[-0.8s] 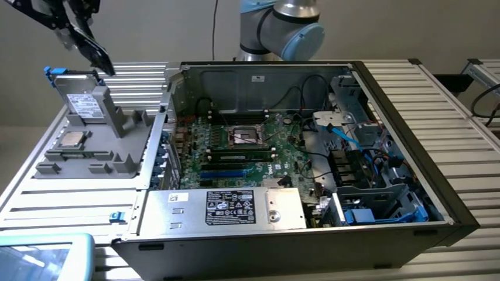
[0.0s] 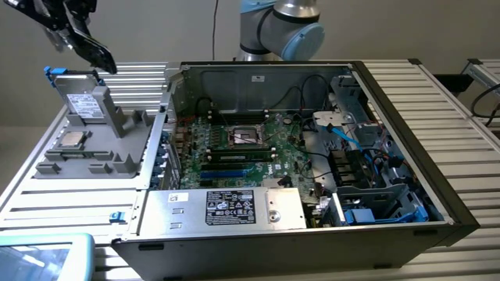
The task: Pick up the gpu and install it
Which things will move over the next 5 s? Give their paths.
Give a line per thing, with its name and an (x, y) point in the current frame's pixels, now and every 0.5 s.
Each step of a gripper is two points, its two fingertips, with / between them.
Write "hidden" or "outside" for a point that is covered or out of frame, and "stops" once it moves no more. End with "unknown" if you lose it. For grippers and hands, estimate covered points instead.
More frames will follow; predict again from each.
graphics card: (84, 45) (81, 45) (78, 46) (75, 46) (74, 46) (74, 47) (74, 47) stops

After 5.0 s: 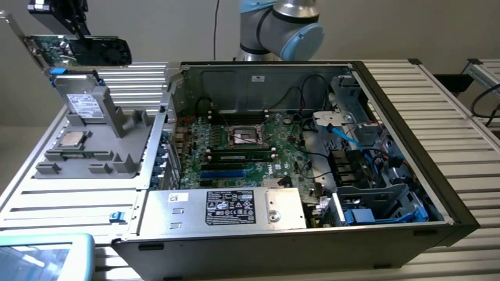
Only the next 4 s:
graphics card: (77, 50) (76, 51) (76, 52) (76, 52) (77, 54) (79, 56) (88, 57) (97, 56) (103, 56)
gripper: (89, 43)/(86, 48) (88, 44)/(85, 50) (88, 44)/(85, 50) (88, 44)/(85, 50) (88, 46)/(85, 52) (91, 48)/(88, 54) (100, 49)/(97, 54) (108, 48)/(105, 53) (112, 48)/(109, 53)

